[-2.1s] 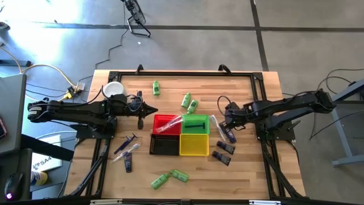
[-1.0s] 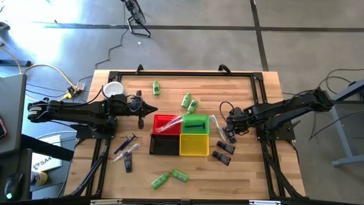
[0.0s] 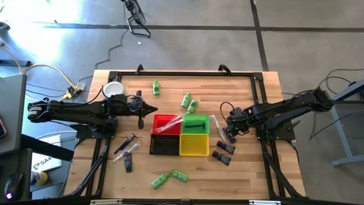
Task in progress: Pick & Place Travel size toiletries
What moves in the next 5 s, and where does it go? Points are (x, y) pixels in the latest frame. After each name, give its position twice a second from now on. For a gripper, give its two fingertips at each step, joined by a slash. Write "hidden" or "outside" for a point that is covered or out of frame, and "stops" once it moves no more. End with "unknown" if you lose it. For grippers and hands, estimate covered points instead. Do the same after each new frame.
dark toiletry tube: (230, 134) (230, 134) (230, 134) (230, 134) (230, 134) (230, 134) (229, 134) (227, 133) (221, 126) (214, 121) (205, 119)
robot's right gripper: (231, 131)/(239, 127) (234, 136)/(242, 133) (230, 141)/(237, 138) (231, 143)/(237, 139) (233, 142)/(237, 140) (233, 142)/(237, 140) (233, 142)/(236, 140) (231, 141)/(234, 139) (226, 136)/(229, 134) (213, 128)/(215, 125) (207, 128)/(208, 125)

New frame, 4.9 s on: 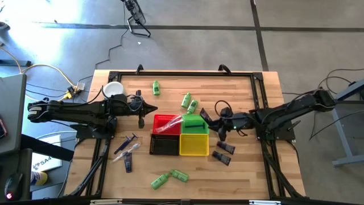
dark toiletry tube: (207, 117) (198, 126) (193, 136) (192, 142) (195, 145) (197, 149) (194, 148) stops
robot's right gripper: (208, 127)/(210, 124) (202, 137)/(203, 133) (197, 145)/(198, 141) (199, 151)/(199, 147) (201, 150)/(203, 146) (202, 152)/(203, 147) (199, 149)/(200, 143) (203, 137)/(203, 135) (213, 124)/(213, 122) (209, 106)/(210, 105) (213, 105)/(213, 104)

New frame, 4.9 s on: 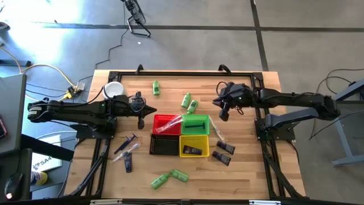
robot's left gripper: (157, 110)/(157, 110) (157, 110)/(157, 110) (157, 110)/(157, 110) (158, 108)/(158, 108) (160, 103)/(160, 103) (163, 104)/(163, 104) (163, 104)/(163, 104) (169, 101)/(169, 102) (175, 85)/(175, 85) (167, 77)/(167, 77) (156, 72)/(156, 72)
robot's right gripper: (213, 103)/(213, 102) (209, 107)/(210, 106) (212, 104)/(212, 103) (216, 95)/(216, 94) (213, 93)/(214, 92) (211, 100)/(212, 99) (216, 99)/(217, 98) (224, 91)/(224, 90) stops

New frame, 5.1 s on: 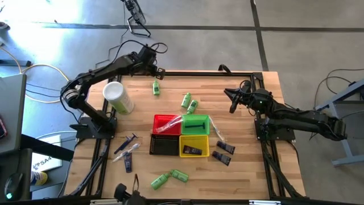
robot's left gripper: (156, 71)/(156, 71) (155, 74)/(160, 76) (150, 71)/(160, 76) (152, 77)/(161, 81) (150, 83)/(159, 87) (152, 86)/(161, 90) (152, 86)/(161, 89) (154, 87)/(159, 89) (154, 87)/(159, 89) (155, 86)/(160, 88) (156, 80)/(161, 83)

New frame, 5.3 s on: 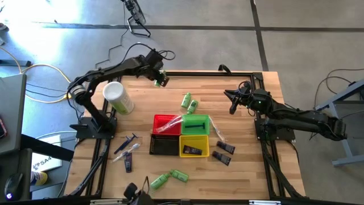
small green bottle: (160, 79) (165, 96) (170, 114) (170, 133) hidden hidden hidden hidden hidden hidden (168, 144)
robot's left gripper: (159, 76)/(163, 79) (165, 85)/(168, 90) (169, 110)/(170, 116) (168, 130)/(169, 138) (168, 139)/(169, 146) (166, 141)/(168, 148) (166, 143)/(167, 150) (166, 141)/(168, 148) (167, 141)/(168, 148) (183, 138)/(184, 143) (194, 135)/(195, 137)
robot's right gripper: (224, 92)/(225, 91) (224, 92)/(225, 91) (224, 89)/(225, 88) stops

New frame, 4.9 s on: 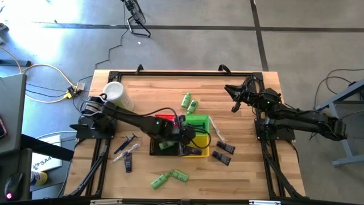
robot's left gripper: (193, 135)/(193, 137) (199, 137)/(199, 138) (201, 138)/(201, 138) (201, 130)/(201, 130) (201, 131)/(201, 131) (197, 129)/(197, 129) (184, 124)/(184, 124) (174, 117)/(174, 117) (158, 116)/(158, 116) (145, 127)/(145, 127) (139, 141)/(139, 141)

